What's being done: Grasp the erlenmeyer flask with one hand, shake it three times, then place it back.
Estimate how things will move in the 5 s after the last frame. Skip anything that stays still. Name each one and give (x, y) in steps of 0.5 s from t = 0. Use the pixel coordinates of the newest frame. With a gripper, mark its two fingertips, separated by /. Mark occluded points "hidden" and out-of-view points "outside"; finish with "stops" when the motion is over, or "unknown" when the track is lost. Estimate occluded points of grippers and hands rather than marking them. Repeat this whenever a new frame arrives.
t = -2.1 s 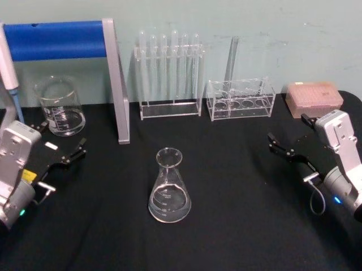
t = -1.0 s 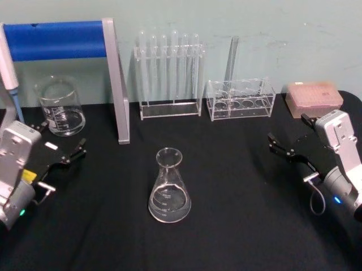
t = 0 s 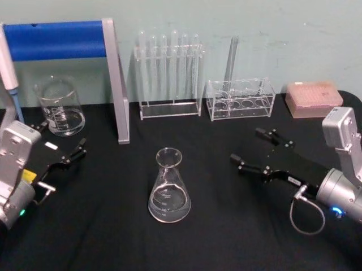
glass erlenmeyer flask: (170, 187) (170, 187) (170, 187) (170, 187) (170, 187) (170, 187) (170, 187) (171, 181) (175, 156) (183, 136) (193, 128)
robot's right gripper: (235, 155)/(259, 130) (206, 183)/(225, 154) (184, 192)/(201, 161) (166, 183)/(184, 152) (156, 177)/(174, 147) (154, 176)/(172, 147) (155, 173)/(170, 149) (159, 167)/(167, 154) (162, 142)/(172, 130) (176, 109)/(190, 98) (185, 104)/(199, 95)

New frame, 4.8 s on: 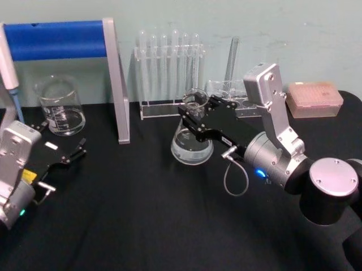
glass erlenmeyer flask: (192, 129) (195, 127) (179, 150) (163, 174) (147, 197) (145, 207) (160, 168) (200, 130) (209, 118) (181, 146) (156, 183)
robot's right gripper: (183, 106)/(197, 96) (185, 104)/(200, 94) (180, 108)/(195, 98) (154, 136)/(167, 123) (134, 177)/(143, 158) (130, 194)/(138, 173) (149, 147)/(160, 132) (197, 97)/(212, 89) (211, 89)/(226, 83) (168, 121)/(181, 110) (141, 166)/(151, 149)

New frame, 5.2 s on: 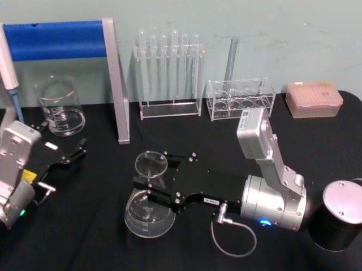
glass erlenmeyer flask: (150, 196) (151, 191) (180, 156) (209, 121) (193, 136) (178, 151) (162, 178) (157, 184) (178, 149) (202, 122) (202, 120)
robot's right gripper: (137, 177)/(146, 158) (138, 173)/(147, 155) (166, 125)/(179, 113) (201, 98)/(215, 90) (202, 96)/(216, 88) (170, 126)/(183, 115) (147, 161)/(159, 146) (144, 162)/(156, 147) (165, 126)/(178, 115) (195, 97)/(208, 88) (212, 87)/(226, 80)

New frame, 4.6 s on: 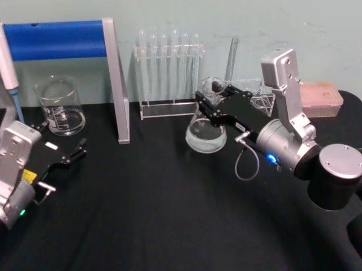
glass erlenmeyer flask: (207, 117) (200, 121) (194, 125) (178, 140) (175, 142) (174, 150) (173, 160) (172, 167) (172, 173) (173, 177) (173, 178)
robot's right gripper: (200, 93)/(214, 85) (212, 87)/(227, 80) (192, 96)/(206, 87) (168, 116)/(181, 105) (166, 117)/(179, 106) (164, 127)/(177, 115) (163, 138)/(175, 126) (162, 146)/(174, 134) (162, 152)/(174, 141) (162, 157)/(174, 146) (162, 157)/(174, 146)

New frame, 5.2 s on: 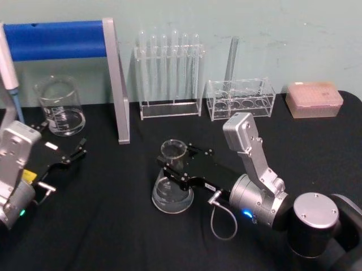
robot's right gripper: (162, 158)/(175, 146) (156, 163)/(180, 141) (155, 164)/(182, 140) (155, 164)/(181, 140) (157, 168)/(183, 143) (166, 177)/(190, 150) (184, 183)/(206, 154) (199, 166)/(223, 140) (210, 121)/(241, 105) (218, 109)/(252, 98) (221, 121)/(254, 108)

